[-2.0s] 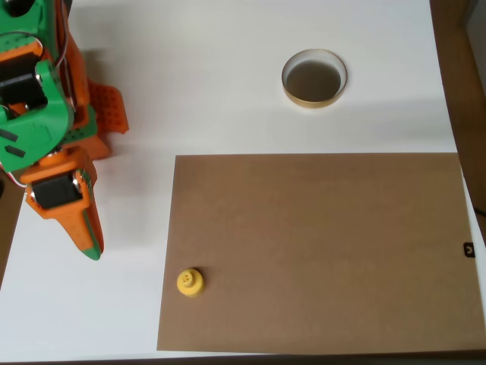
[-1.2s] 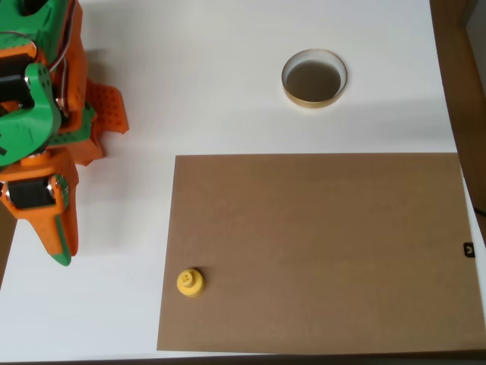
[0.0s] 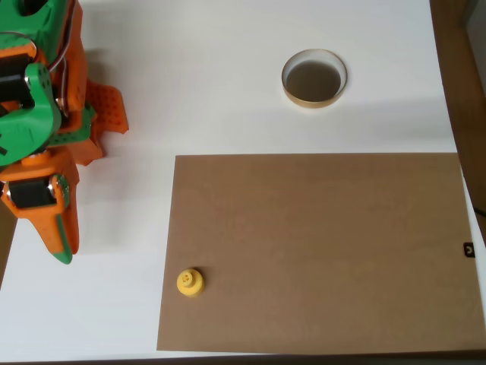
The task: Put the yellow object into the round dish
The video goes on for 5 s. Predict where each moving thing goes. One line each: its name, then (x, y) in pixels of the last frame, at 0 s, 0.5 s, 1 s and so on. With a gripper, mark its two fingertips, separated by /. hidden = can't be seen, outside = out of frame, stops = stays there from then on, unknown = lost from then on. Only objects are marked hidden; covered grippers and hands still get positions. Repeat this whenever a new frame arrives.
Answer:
gripper: (74, 258)/(72, 261) (74, 258)/(72, 261) (74, 258)/(72, 261) (74, 258)/(72, 261) (74, 258)/(72, 260) (74, 258)/(72, 260) (73, 258)/(73, 258) (73, 258)/(73, 258) (73, 258)/(73, 258) (85, 262)/(81, 275) (124, 241)/(131, 253)

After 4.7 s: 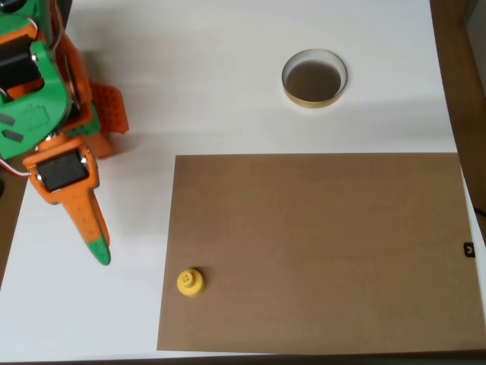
yellow stepped cylinder: (191, 282) (191, 282) (191, 282) (191, 282) (191, 282) (191, 282) (205, 248) (229, 191) (252, 135) (274, 99) (294, 79)
gripper: (107, 253)/(108, 268) (130, 239)/(142, 258) (162, 250)/(193, 284) (169, 263)/(206, 309) (181, 264)/(209, 298) (184, 268)/(199, 286) (184, 268)/(194, 280) (219, 222)/(233, 228) (250, 139)/(266, 137) (262, 93)/(276, 88) (282, 80)/(295, 73)

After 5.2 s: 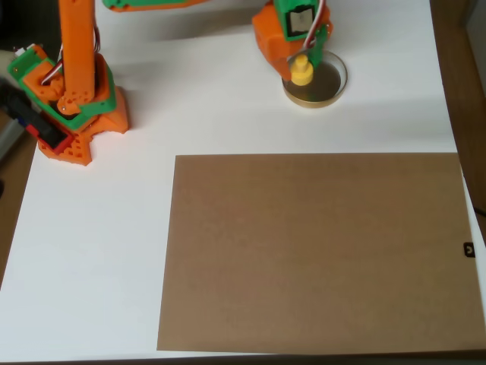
yellow stepped cylinder: (301, 71) (315, 67) (318, 73) (317, 78) stops
gripper: (293, 78)/(306, 72) (310, 71)/(323, 65) (301, 75)/(334, 61) (292, 67)/(333, 44) (229, 99)/(273, 73) (177, 198)/(220, 202) (127, 245)/(145, 267) (136, 253)/(143, 274) (131, 254)/(134, 273) (127, 251)/(130, 269) (105, 259)/(101, 272)

